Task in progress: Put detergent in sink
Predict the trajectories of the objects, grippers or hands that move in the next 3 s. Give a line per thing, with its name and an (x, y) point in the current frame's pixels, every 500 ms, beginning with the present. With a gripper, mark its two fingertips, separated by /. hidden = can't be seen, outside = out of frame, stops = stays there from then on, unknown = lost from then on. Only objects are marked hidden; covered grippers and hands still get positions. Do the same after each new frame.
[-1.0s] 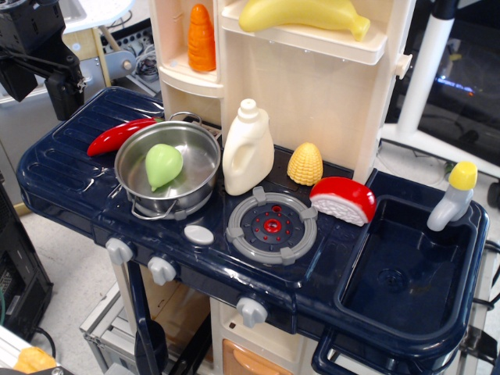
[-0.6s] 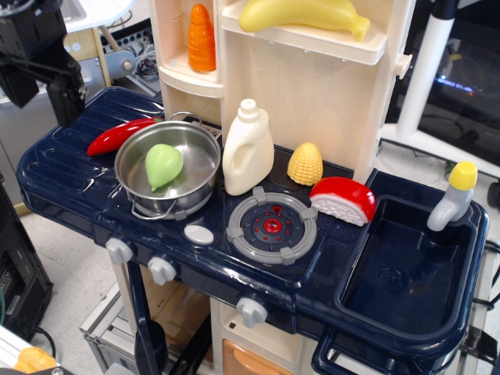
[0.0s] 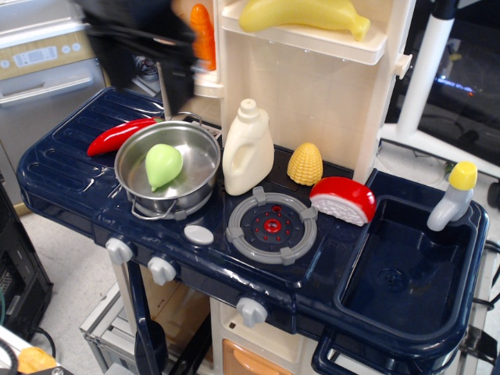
cream detergent bottle: (248, 150) (248, 150) (248, 150) (251, 153) (247, 158) (298, 170) (339, 213)
black robot gripper: (121, 87)/(177, 111) (190, 101)/(242, 126) (216, 114)/(259, 138) (231, 142)/(264, 160) (226, 148)/(259, 163) (275, 161)/(325, 169) (318, 209)/(370, 210)

